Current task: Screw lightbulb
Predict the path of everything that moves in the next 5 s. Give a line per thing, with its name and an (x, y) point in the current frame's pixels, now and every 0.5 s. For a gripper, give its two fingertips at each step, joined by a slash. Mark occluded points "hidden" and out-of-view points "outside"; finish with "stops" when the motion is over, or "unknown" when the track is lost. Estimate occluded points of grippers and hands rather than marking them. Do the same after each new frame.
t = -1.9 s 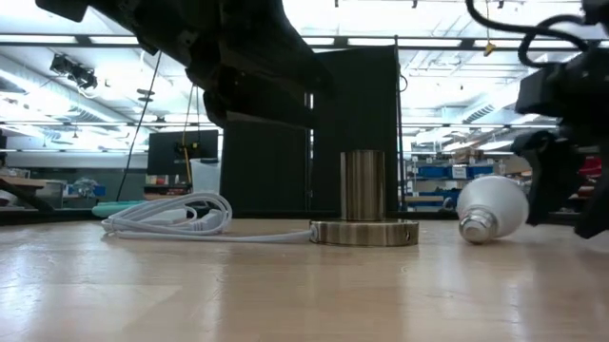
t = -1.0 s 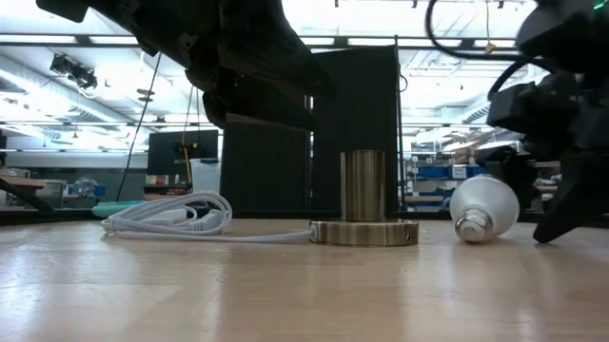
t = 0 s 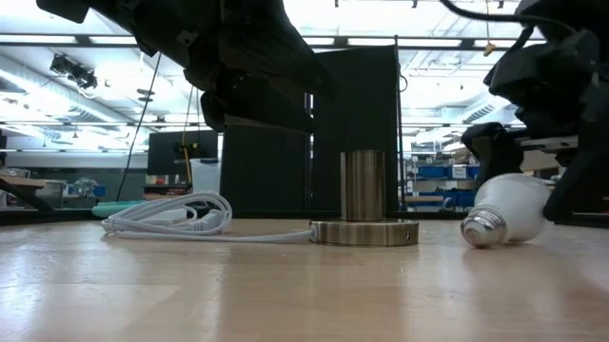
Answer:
white light bulb: (508, 209) (512, 209) (508, 209) (510, 209) (510, 209) (509, 209) (501, 202) (481, 170) (454, 112) (442, 79) (451, 82)
brushed metal lamp base: (364, 203) (364, 203) (364, 203) (364, 203) (364, 203) (364, 203) (364, 203) (364, 203) (364, 203) (367, 204) (377, 204)
coiled white power cord: (181, 219) (181, 219) (181, 219) (181, 219) (181, 219) (181, 219) (181, 219) (181, 219) (181, 219) (185, 219) (195, 219)
robot's left gripper: (317, 135)/(339, 102) (317, 136)/(338, 103) (314, 141)/(333, 109) (314, 141)/(333, 108) (314, 142)/(333, 108) (314, 142)/(333, 108) (314, 142)/(333, 108) (298, 179)/(318, 163) (309, 187)/(331, 195) (345, 199)/(365, 207) (364, 197)/(382, 203)
robot's right gripper: (547, 216)/(474, 206) (533, 227)/(455, 212) (519, 248)/(449, 231) (507, 222)/(443, 214) (512, 221)/(451, 217) (508, 224)/(448, 217) (513, 230)/(457, 224) (478, 180)/(432, 178) (444, 90)/(414, 99) (452, 104)/(425, 109) (475, 114)/(445, 117)

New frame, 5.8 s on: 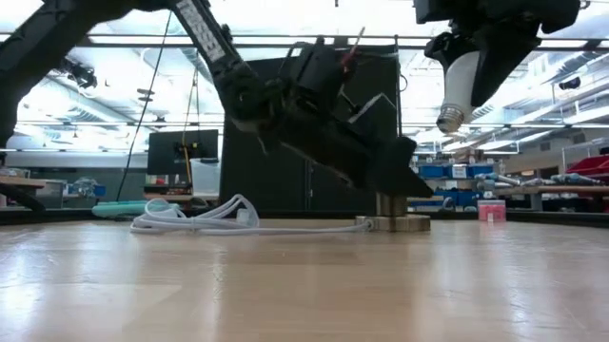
white light bulb: (464, 86) (457, 91) (453, 93) (452, 92) (450, 91) (434, 97) (414, 104) (400, 116) (397, 136) (385, 136) (390, 135)
brushed metal lamp base: (392, 205) (394, 204) (389, 203) (379, 203) (369, 203) (372, 204) (379, 204) (383, 204) (385, 204) (372, 203) (373, 203)
robot's left gripper: (414, 193)/(432, 195) (420, 165)/(442, 166) (406, 151)/(432, 150) (381, 154)/(406, 158) (355, 171)/(378, 172) (376, 165)/(396, 164) (353, 179)/(375, 175) (361, 198)/(382, 198) (371, 210)/(392, 211) (381, 200)/(403, 199) (382, 196)/(404, 195)
robot's right gripper: (474, 106)/(449, 110) (462, 112)/(439, 115) (459, 109)/(436, 113) (460, 109)/(437, 113) (457, 109)/(434, 113) (446, 109)/(425, 112) (414, 105)/(398, 110) (404, 131)/(387, 135) (405, 157)/(387, 157) (391, 153)/(370, 154) (402, 155)/(381, 154)

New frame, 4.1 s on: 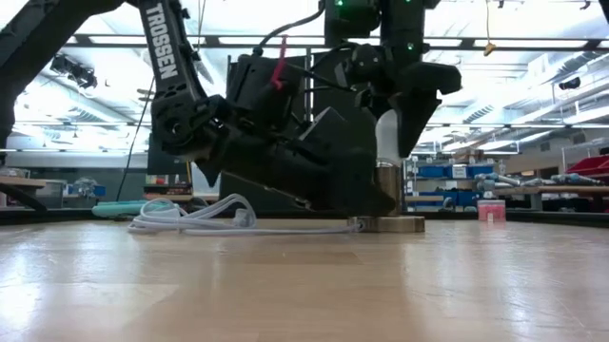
white light bulb: (397, 140) (383, 135) (392, 135) (388, 120) (389, 119) (390, 111) (388, 100) (380, 95) (377, 102) (381, 118) (377, 120)
brushed metal lamp base: (385, 204) (368, 203) stops
robot's left gripper: (375, 208)/(396, 209) (381, 200)/(403, 200) (383, 189)/(405, 187) (370, 150)/(393, 150) (371, 139)/(394, 139) (371, 138)/(394, 138) (358, 117)/(382, 116) (321, 177)/(341, 176) (332, 192)/(352, 189) (349, 189)/(371, 188) (365, 205)/(388, 206)
robot's right gripper: (403, 157)/(385, 157) (390, 152)/(369, 153) (403, 155)/(381, 154) (401, 137)/(381, 137) (401, 136)/(382, 136) (391, 120)/(373, 124) (391, 109)/(374, 115) (381, 102)/(364, 110) (380, 112)/(362, 121) (382, 129)/(365, 135) (376, 131)/(361, 136)

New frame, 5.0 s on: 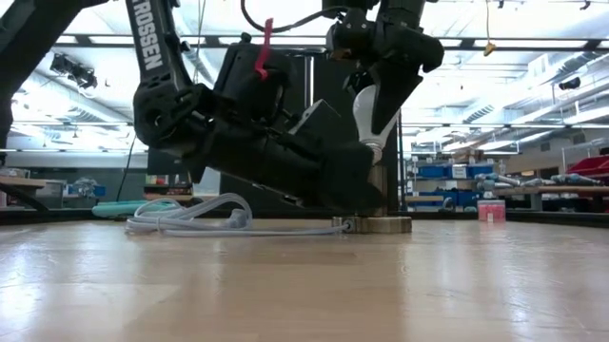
white light bulb: (377, 120) (379, 132) (378, 134) (375, 134) (373, 134) (377, 134) (383, 135) stops
robot's right gripper: (376, 131)/(361, 136) (376, 138)/(361, 143) (367, 147)/(352, 148) (374, 164)/(360, 164) (364, 161)/(353, 162) (350, 148)/(350, 152) (341, 122)/(342, 129) (363, 49)/(367, 64) (406, 97)/(416, 111) (420, 119)/(430, 131) (391, 158)/(404, 162)

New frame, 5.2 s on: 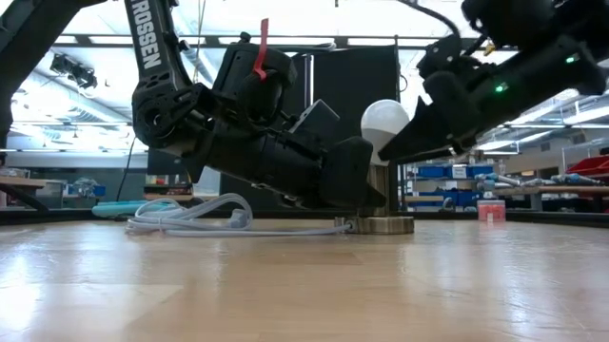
white light bulb: (383, 134) (389, 131) (388, 129) (386, 128) (384, 128) (375, 130) (369, 131) (371, 131) stops
robot's right gripper: (379, 158)/(391, 162) (372, 154)/(377, 157) (371, 144)/(375, 149) (371, 148)/(373, 152) (370, 150)/(376, 156) (365, 151)/(370, 156) (365, 152)/(369, 158) (393, 160)/(393, 165) (402, 148)/(400, 149) (366, 145)/(364, 138) (368, 149)/(364, 147)

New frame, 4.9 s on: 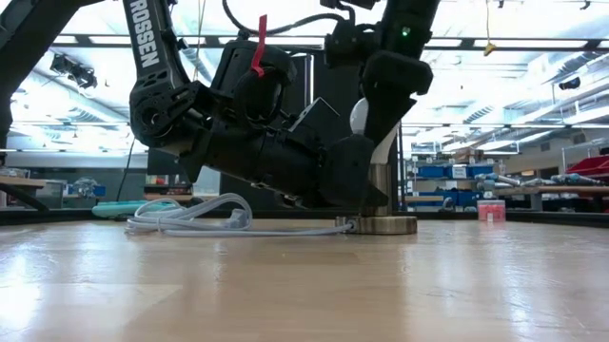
white light bulb: (375, 131) (375, 132) (376, 132) (379, 132) (383, 132) (388, 133) (389, 132) (385, 130) (381, 129) stops
robot's right gripper: (367, 152)/(363, 147) (373, 151)/(365, 151) (366, 151)/(368, 156) (351, 149)/(366, 153) (336, 138)/(347, 144) (371, 57)/(365, 68) (447, 116)/(427, 117) (417, 119)/(402, 121) (399, 112)/(386, 117) (406, 112)/(392, 117) (441, 118)/(426, 120)

